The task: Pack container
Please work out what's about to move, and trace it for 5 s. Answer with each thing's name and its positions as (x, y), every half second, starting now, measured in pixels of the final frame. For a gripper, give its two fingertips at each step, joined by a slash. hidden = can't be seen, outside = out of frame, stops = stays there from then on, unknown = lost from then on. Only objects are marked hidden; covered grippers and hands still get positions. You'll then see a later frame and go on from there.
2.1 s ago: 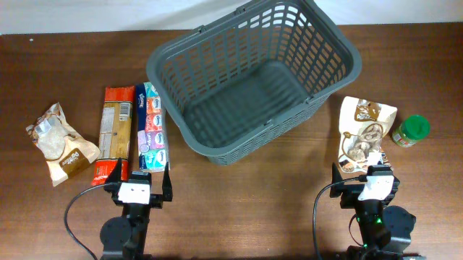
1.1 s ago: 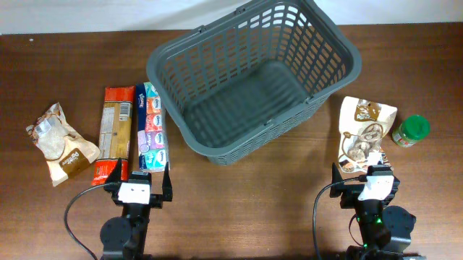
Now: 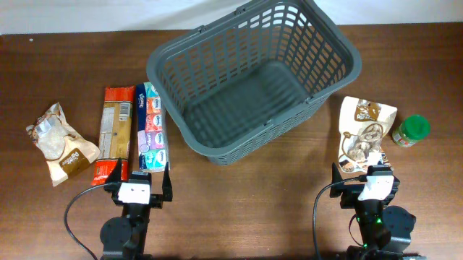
robot's left gripper: (125, 160)/(165, 163) (125, 160)/(165, 163) (125, 160)/(165, 163) (125, 160)/(165, 163) (127, 164)/(166, 166) (107, 136)/(153, 138) (74, 109)/(133, 118) (112, 115)/(112, 115) (135, 117)/(135, 117) (205, 140)/(205, 140) (232, 159)/(232, 159)
robot's right gripper: (336, 165)/(374, 163) (336, 165)/(374, 163) (336, 165)/(374, 163) (336, 165)/(374, 163) (329, 164)/(365, 161) (353, 154)/(397, 153) (373, 101)/(420, 97) (385, 98)/(389, 99) (385, 77)/(385, 77) (339, 77)/(339, 77) (330, 66)/(330, 66)

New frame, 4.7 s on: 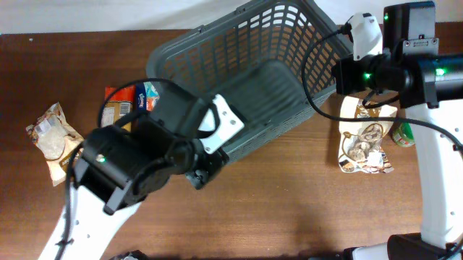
grey plastic basket: (254, 81) (253, 80) (251, 78) (251, 71) (258, 65) (265, 62) (266, 62) (267, 62) (267, 62) (262, 62) (257, 62)
robot's left gripper: (219, 150)/(219, 150) (235, 160)/(235, 160) (239, 159)/(239, 159) (233, 149)/(233, 149) (214, 127)/(214, 127) (208, 122)/(208, 122) (185, 120)/(185, 120) (128, 114)/(128, 114) (126, 113)/(127, 113) (130, 112)/(130, 112) (130, 112)/(130, 112)
robot's right gripper: (334, 71)/(334, 71) (328, 64)/(328, 64) (323, 71)/(323, 71) (324, 78)/(324, 78) (324, 81)/(324, 81) (325, 84)/(325, 84) (361, 29)/(361, 29) (389, 38)/(389, 38) (366, 44)/(366, 44) (356, 34)/(356, 34) (352, 29)/(352, 29)

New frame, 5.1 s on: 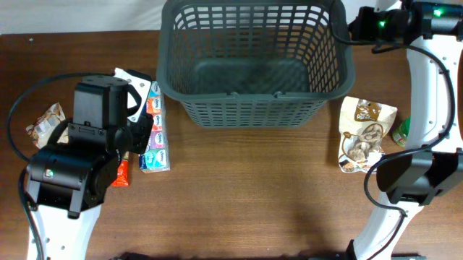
multicoloured tissue multipack: (153, 127) (153, 127) (153, 127) (153, 127) (153, 127) (143, 110) (127, 83) (111, 55) (163, 33) (242, 47) (255, 54)
robot's left gripper: (130, 112)/(130, 112) (103, 111)/(112, 112) (107, 115)/(146, 115) (124, 124)/(158, 125) (132, 127)/(164, 128) (143, 133)/(170, 134) (157, 132)/(161, 132) (114, 62)/(120, 63) outside/(172, 3) (251, 44)/(250, 51) (252, 59)/(251, 65)
robot's right gripper: (350, 27)/(350, 27) (354, 25)/(354, 25) (441, 37)/outside outside outside (457, 55)/outside (452, 54)/outside stops

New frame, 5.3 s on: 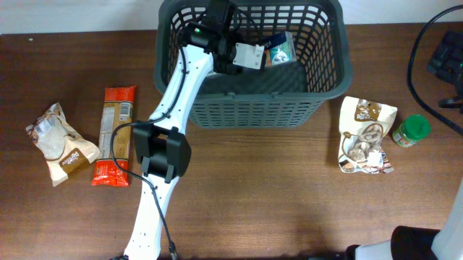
multicoloured tissue multipack: (252, 56) (247, 71) stops
orange spaghetti packet: (114, 136) (114, 136) (114, 136) (114, 136) (114, 136) (114, 136) (115, 136) (118, 118) (125, 74) (132, 30) (181, 51)
robot's left gripper: (245, 50)/(243, 65) (235, 21)/(240, 59) (152, 13)/(191, 50) (65, 59)/(112, 60) (101, 123)/(134, 124) (96, 128)/(129, 128) (103, 128)/(134, 127) (116, 133)/(122, 132) (104, 84)/(105, 84) (144, 13)/(146, 15) (226, 17)/(226, 19)

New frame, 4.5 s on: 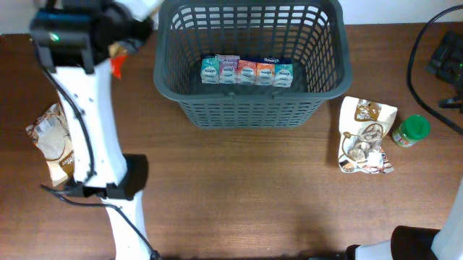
orange spaghetti packet: (132, 30) (181, 51) (231, 72) (251, 85) (250, 91) (249, 97) stops
beige pouch of white grains: (61, 144) (61, 144) (61, 144) (61, 144) (61, 144) (61, 144) (61, 144) (61, 144) (61, 144) (59, 142) (58, 90)
robot's left gripper: (144, 13)/(146, 15) (226, 17)/(226, 19) (244, 76)/(244, 78) (241, 62)/(244, 96) outside/(153, 29) (26, 98)/(72, 86) (46, 150)/(77, 130) (43, 150)/(74, 131) (45, 153)/(76, 135) (55, 155)/(70, 144) (55, 125)/(55, 125)

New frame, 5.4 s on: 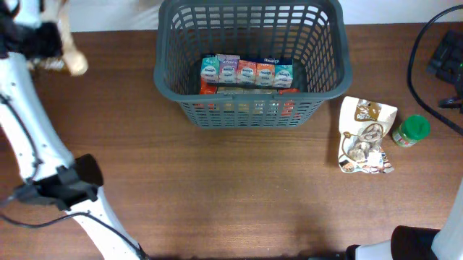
beige pouch of white grains: (58, 40) (176, 32) (286, 62) (282, 84) (282, 91) stops
robot's left gripper: (60, 35)/(60, 35) (208, 7)/(208, 7) (264, 62)/(264, 62) (280, 81)/(279, 91) (245, 33)/(263, 66) outside (43, 63)/(85, 54) (50, 74)/(91, 64) stops
robot's right gripper: (452, 54)/outside (452, 54)/outside (452, 54)/outside (452, 54)/outside (452, 54)/outside (452, 54)/outside (429, 50)/outside (430, 79)/outside (409, 111)/(440, 133) (401, 115)/(428, 137) (404, 127)/(427, 152)

